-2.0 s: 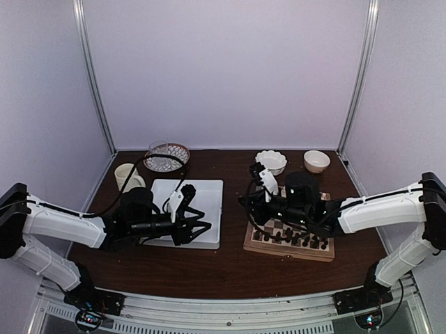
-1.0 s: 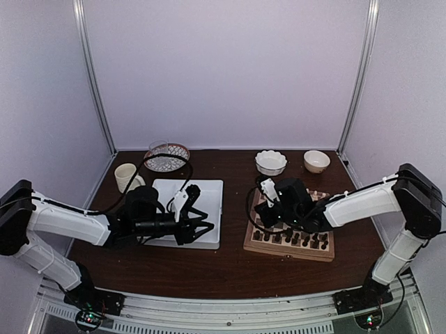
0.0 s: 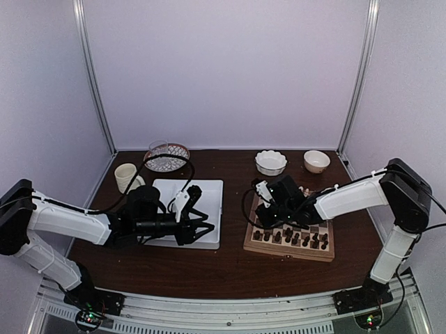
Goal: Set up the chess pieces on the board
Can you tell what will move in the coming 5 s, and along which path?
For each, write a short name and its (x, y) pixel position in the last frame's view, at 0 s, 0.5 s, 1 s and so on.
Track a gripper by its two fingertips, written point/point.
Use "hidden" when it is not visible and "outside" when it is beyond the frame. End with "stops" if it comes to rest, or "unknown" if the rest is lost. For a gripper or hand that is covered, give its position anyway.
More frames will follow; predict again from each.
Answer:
robot's left gripper: (208, 218)/(213, 227) (208, 218)/(214, 227) (208, 217)/(214, 227) (208, 217)/(214, 227) (207, 218)/(214, 228) (207, 218)/(214, 229) (203, 213)/(217, 231) (212, 220)/(216, 225) (218, 222)/(220, 226) (220, 225)/(221, 227) (221, 225)/(222, 227)
robot's right gripper: (257, 212)/(260, 211) (257, 213)/(262, 211) (257, 213)/(262, 211) (260, 214)/(264, 212) (260, 216)/(266, 213) (261, 214)/(264, 212) (241, 215)/(243, 211) (231, 226)/(233, 222) (228, 231)/(230, 227) (226, 233)/(228, 228) (225, 235)/(227, 230)

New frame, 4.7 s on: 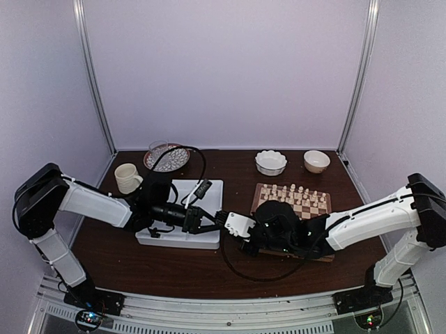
robot's left gripper: (220, 225)/(222, 227) (221, 224)/(223, 226) (223, 226)/(224, 228) (224, 227)/(225, 228) (224, 228)/(224, 228) (223, 229)/(224, 230) (245, 214)/(246, 215) (246, 220)/(248, 222) (249, 218)/(251, 219) (252, 219)/(256, 222) (249, 214)/(258, 221)
robot's right gripper: (226, 233)/(227, 229) (225, 235)/(227, 230) (226, 234)/(227, 230) (226, 232)/(228, 228) (227, 232)/(229, 228) (228, 234)/(238, 215) (276, 188)/(300, 178) (313, 174)/(338, 175) (312, 175)/(336, 176) (309, 177)/(333, 177) (304, 179)/(329, 178)

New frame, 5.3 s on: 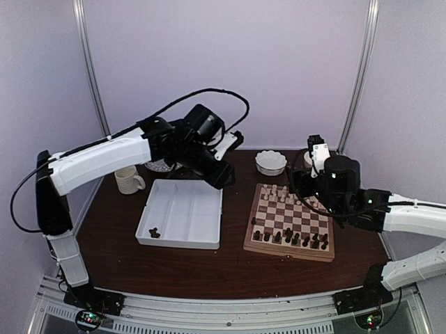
dark chess pawn: (254, 221) (254, 221) (254, 221) (254, 221) (254, 221) (254, 221) hidden hidden hidden hidden (307, 235)
robot's left gripper: (222, 175)/(234, 183) (166, 194)/(187, 208) (163, 189)/(184, 203) (165, 191)/(186, 205) (168, 193)/(187, 207) stops
robot's right gripper: (286, 169)/(312, 165) (257, 185)/(279, 176) (249, 216)/(263, 208) (252, 217)/(261, 212) (252, 221)/(259, 217) (253, 220)/(256, 218) (258, 216)/(261, 214) (292, 215)/(294, 213) (305, 224)/(308, 223) (306, 232)/(309, 231) (307, 235)/(310, 234)

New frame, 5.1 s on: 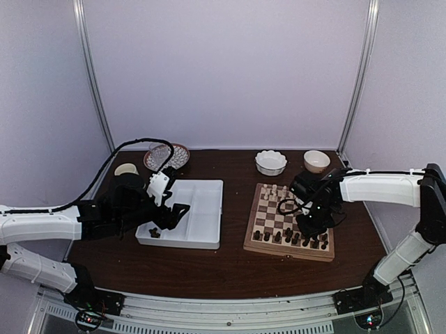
dark chess pawn: (153, 231) (153, 231) (153, 231) (153, 231) hidden hidden (153, 231) (153, 231) (157, 235) (181, 241) (214, 224)
dark chess pawn: (155, 235) (155, 235) (155, 235) (155, 235) (155, 235) (155, 235) (155, 235) (155, 235) (160, 239) (187, 242) (218, 219)
robot's left gripper: (171, 194)/(188, 207) (171, 194)/(188, 207) (171, 195)/(189, 208) (171, 195)/(188, 208) (149, 199)/(166, 208) (148, 221)/(160, 227) (135, 210)/(152, 216) (121, 224)/(122, 224) (132, 240)/(132, 240) (159, 251)/(159, 251) (139, 221)/(140, 221)
robot's right gripper: (307, 235)/(309, 235) (305, 235)/(308, 234) (305, 234)/(308, 233) (302, 227)/(310, 225) (279, 194)/(290, 191) (247, 191)/(257, 187) (238, 204)/(247, 199) (232, 212)/(232, 212) (237, 200)/(237, 200) (208, 192)/(208, 192) (222, 183)/(222, 183)

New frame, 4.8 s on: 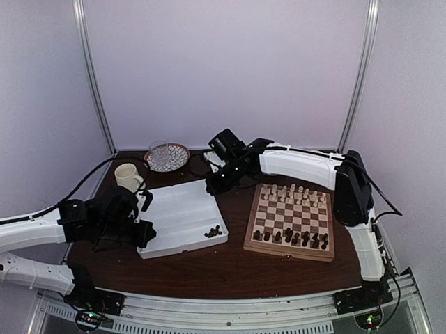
dark chess pawn: (210, 235) (218, 211) (218, 211) (218, 211) (218, 211) (209, 197) hidden hidden hidden hidden hidden
dark chess pawn: (217, 231) (220, 206) (220, 206) (220, 206) (220, 206) (209, 201) hidden hidden hidden hidden hidden
robot's left gripper: (155, 234)/(155, 234) (144, 223)/(147, 223) (190, 199)/(199, 203) (207, 206)/(214, 209) (200, 207)/(207, 211) (191, 205)/(193, 206) (183, 200)/(192, 201) (202, 202)/(206, 204) (205, 205)/(210, 208) (204, 206)/(210, 209) (208, 207)/(210, 208)
robot's right gripper: (210, 190)/(210, 190) (233, 197)/(234, 197) (240, 198)/(241, 198) (260, 182)/(262, 181) (262, 179)/(264, 179) (261, 181)/(264, 180) (260, 183)/(263, 182) stops

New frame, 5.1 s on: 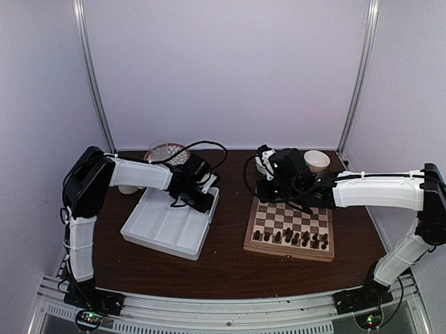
dark chess pawn: hidden hidden (214, 203) hidden hidden hidden (234, 202) hidden hidden (238, 197) (241, 196)
robot's left gripper: (208, 207)/(210, 208) (206, 201)/(208, 202) (208, 207)/(210, 208) (217, 212)/(218, 212) (224, 228)/(226, 229) (226, 230)/(227, 231) (226, 231)/(227, 231) (201, 210)/(204, 212) (194, 198)/(198, 200) (198, 205)/(201, 207) (199, 206)/(202, 208)
robot's right gripper: (258, 183)/(260, 183) (254, 185)/(257, 184) (244, 184)/(248, 182) (234, 221)/(241, 202) (233, 235)/(234, 218) (233, 235)/(233, 221) (232, 235)/(232, 224) (239, 200)/(251, 183) (221, 200)/(224, 191) (264, 181)/(250, 174) (268, 179)/(252, 173)

